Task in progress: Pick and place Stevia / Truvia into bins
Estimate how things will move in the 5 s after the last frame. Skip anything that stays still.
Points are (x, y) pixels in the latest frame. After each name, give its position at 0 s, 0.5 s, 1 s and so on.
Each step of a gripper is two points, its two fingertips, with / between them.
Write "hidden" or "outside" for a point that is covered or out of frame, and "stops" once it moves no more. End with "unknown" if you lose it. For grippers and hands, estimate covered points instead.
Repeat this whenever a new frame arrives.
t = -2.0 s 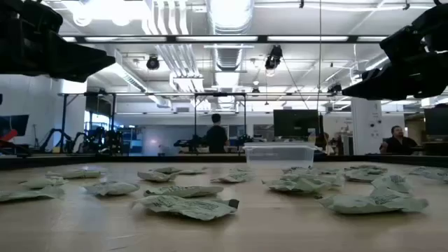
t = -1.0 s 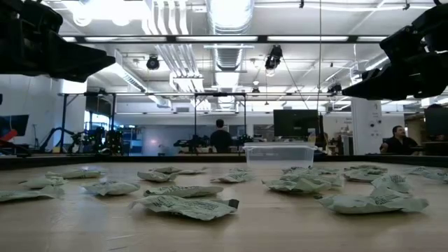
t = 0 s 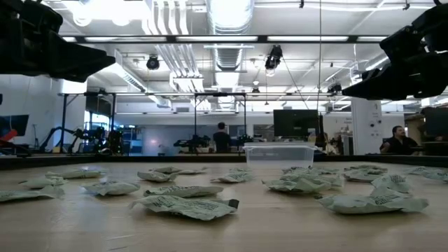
robot's left gripper: (115, 68)/(107, 65) (115, 68)/(107, 65) (115, 68)/(107, 65) (115, 68)/(107, 65) (115, 68)/(107, 65) (115, 60)/(108, 55) (117, 62)/(118, 55) (122, 36)/(119, 27) (153, 4)/(154, 1) outside outside
robot's right gripper: (344, 94)/(342, 94) (344, 94)/(342, 94) (344, 94)/(342, 94) (344, 94)/(342, 94) (343, 88)/(341, 89) (339, 69)/(338, 71) (339, 70)/(338, 72) (338, 58)/(337, 61) (339, 44)/(338, 47) outside outside

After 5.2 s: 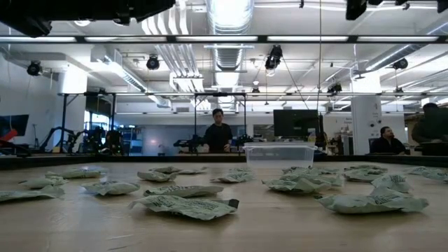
pale green sweetener packet: (366, 168) (366, 168) (366, 168) (366, 168) (366, 168) (366, 168) (368, 168) (366, 164) (335, 145) (288, 118) (283, 137)
robot's left gripper: (174, 5)/(176, 2) (173, 45)/(173, 46) (162, 89)/(160, 91) (167, 97)/(165, 100) (171, 90)/(170, 92) stops
robot's right gripper: outside (293, 36)/(291, 38) (330, 108)/(328, 108) (361, 137)/(359, 137) (365, 157)/(363, 156) (364, 159)/(362, 158) (370, 168)/(367, 167) (369, 168)/(369, 168) (327, 125)/(327, 125) (283, 119)/(283, 119) (278, 135)/(278, 132)

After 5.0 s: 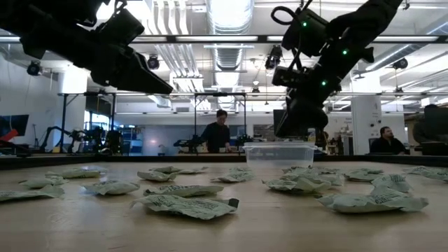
pale green sweetener packet: (283, 137) (280, 163) stops
pale green sweetener packet: (165, 170) (165, 170) (165, 170) (165, 170) (167, 170) (167, 170) (167, 170) (192, 146) (234, 114) (265, 120) (269, 143)
robot's left gripper: (172, 88)/(171, 90) (178, 130)/(172, 135) (169, 160)/(165, 165) (165, 164)/(164, 165) (164, 171)/(163, 172) (167, 169)/(165, 171) (162, 173)/(160, 174) (180, 154)/(180, 154) (232, 99)/(232, 100) (264, 122)/(264, 122) (262, 124)/(266, 127)
robot's right gripper: (278, 135)/(278, 132) (278, 103)/(277, 102) (286, 90)/(285, 88) (294, 97)/(292, 97) (294, 97)/(293, 97) (294, 98)/(293, 97) (294, 98)/(293, 98) (294, 98)/(293, 98) (297, 101)/(296, 100) (299, 103)/(297, 102) (311, 113)/(310, 112)

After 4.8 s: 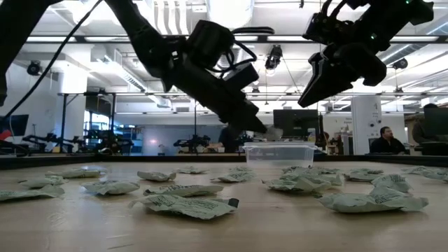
pale green sweetener packet: (270, 133) (267, 159) (267, 164) stops
pale green sweetener packet: (367, 172) (367, 172) (367, 172) (365, 173) (358, 165) (318, 135) (288, 113) (292, 130) (281, 159) stops
robot's left gripper: (261, 128)/(263, 129) (260, 110)/(265, 115) (228, 73)/(229, 74) (206, 77)/(207, 77) (189, 97)/(188, 97) (159, 120)/(157, 122) (177, 113)/(176, 113) (180, 110)/(179, 111) (188, 149)/(182, 156) (191, 165)/(186, 169) (188, 172)/(187, 173)
robot's right gripper: (302, 106)/(301, 105) (350, 140)/(348, 139) (361, 163)/(357, 163) (369, 177)/(361, 176) (355, 165)/(355, 165) (302, 114)/(302, 114) (287, 113)/(287, 113) (290, 123)/(290, 121) (293, 122)/(290, 123) (308, 119)/(304, 120) (313, 119)/(308, 120)

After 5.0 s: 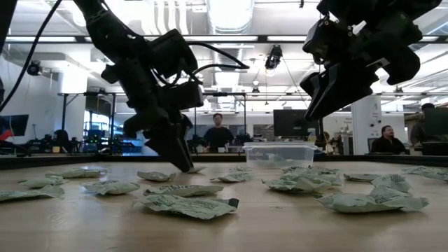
pale green sweetener packet: (191, 170) (218, 154) (245, 137) (272, 120) (274, 146) (275, 157) stops
pale green sweetener packet: (420, 171) (420, 171) (420, 171) (420, 171) (420, 171) (420, 171) (422, 171) (425, 171) (428, 171) (431, 171) (433, 171)
robot's left gripper: (188, 172)/(187, 173) (213, 144)/(213, 144) (253, 96)/(253, 96) (268, 121)/(268, 121) (265, 119)/(269, 123) (252, 97)/(256, 100) (247, 104)/(250, 107) stops
robot's right gripper: (313, 119)/(308, 120) (313, 119)/(309, 120) (331, 138)/(328, 138) (332, 138)/(329, 139) (344, 146)/(342, 146) (407, 166)/(406, 166) (419, 167)/(417, 166) (420, 155)/(418, 155) (435, 160)/(430, 159) (429, 166)/(421, 165) (436, 174)/(432, 172)

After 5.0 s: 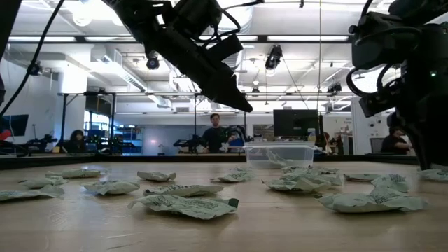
pale green sweetener packet: (433, 171) (410, 160) (312, 120) (293, 120) (288, 138) (283, 155) stops
pale green sweetener packet: (241, 171) (241, 171) (241, 171) (241, 171) (241, 171) (241, 171) (241, 171) (241, 171) (240, 171) (241, 163) (254, 128)
robot's left gripper: (246, 106)/(249, 109) (245, 106)/(248, 109) (212, 126)/(212, 129) (200, 126)/(197, 130) (197, 127)/(194, 130) (230, 128)/(226, 132) (238, 147)/(236, 151) (240, 165)/(237, 170) (236, 169)/(235, 172) (239, 155)/(239, 155) (265, 110)/(265, 110)
robot's right gripper: (436, 174)/(432, 172) (413, 164)/(413, 164) (307, 117)/(307, 117) (290, 119)/(290, 118) (287, 135)/(287, 133) (289, 114)/(288, 113) (303, 95)/(300, 95) (311, 90)/(306, 90) (311, 90)/(307, 90) (311, 90)/(308, 91) (314, 93)/(311, 94)

